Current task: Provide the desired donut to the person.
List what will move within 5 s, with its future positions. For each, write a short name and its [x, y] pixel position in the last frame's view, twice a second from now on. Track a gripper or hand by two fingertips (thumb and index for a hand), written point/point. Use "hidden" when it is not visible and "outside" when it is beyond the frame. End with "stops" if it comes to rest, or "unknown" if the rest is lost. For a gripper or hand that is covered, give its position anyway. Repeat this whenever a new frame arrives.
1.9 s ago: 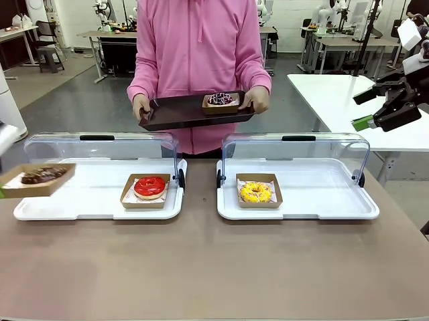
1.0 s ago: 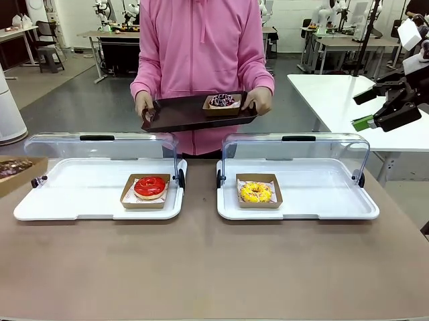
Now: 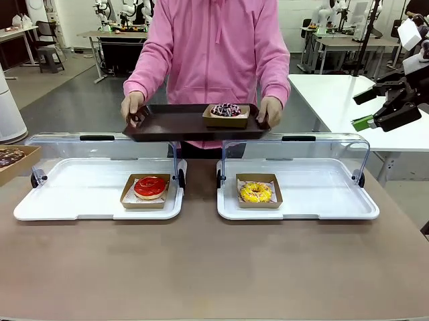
chocolate sprinkle donut in a cardboard box: [5, 164] [5, 164] [5, 164] [10, 159] [66, 110] [125, 98] [163, 109] [175, 117] [173, 121] stops
robot's left gripper: outside outside outside outside [27, 121]/[27, 121] [102, 106]/[102, 106] [146, 117]/[146, 117] [154, 125]/[154, 125] [149, 133]/[156, 116] [146, 132]/[155, 112] [142, 130]/[151, 111]

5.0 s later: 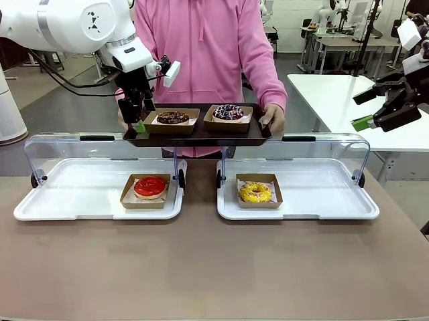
chocolate sprinkle donut in a cardboard box: [172, 121] [172, 118] [185, 112] [199, 106] [262, 103] [320, 108] [361, 122] stops
dark brown serving tray: [197, 125] [196, 123] [207, 114] [218, 106] [269, 101] [318, 105] [357, 120] [361, 120] stops
white-drizzled donut in a cardboard box: [228, 118] [227, 116] [232, 106] [237, 96] [272, 91] [294, 88] hidden hidden [346, 110] stops
hand on the left: [131, 115]/[137, 124] [133, 113]/[137, 122] [150, 111]/[155, 122] [168, 108]/[173, 121] [249, 110]/[253, 118] [320, 116]/[326, 122] [369, 126]/[377, 133] [379, 128]/[385, 136] [368, 129]/[371, 137] [298, 149]/[296, 159] [271, 155]/[267, 165]
hand on the right: [261, 122]/[269, 130] [260, 122]/[267, 128] [259, 107]/[267, 113] [258, 92]/[267, 98] [284, 85]/[292, 88] [300, 81]/[308, 82] outside outside [326, 90]/[330, 96] outside [273, 126]/[276, 131]
robot's left gripper: [142, 130]/[151, 111] [141, 130]/[151, 111] [141, 130]/[151, 111] [141, 130]/[151, 111] [141, 130]/[151, 111] [100, 120]/[105, 104] [46, 139]/[48, 120] [24, 142]/[25, 123] [16, 135]/[14, 116] [21, 131]/[18, 111] [22, 133]/[20, 113]

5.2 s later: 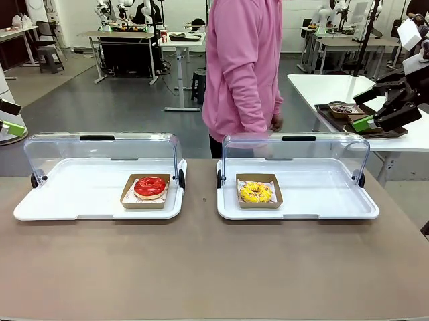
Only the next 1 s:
hand on the left: [266, 156]/[262, 165] [249, 156]/[243, 166] [252, 156]/[247, 166]
hand on the right: [273, 126]/[276, 131] [269, 126]/[269, 132] [267, 126]/[267, 132]

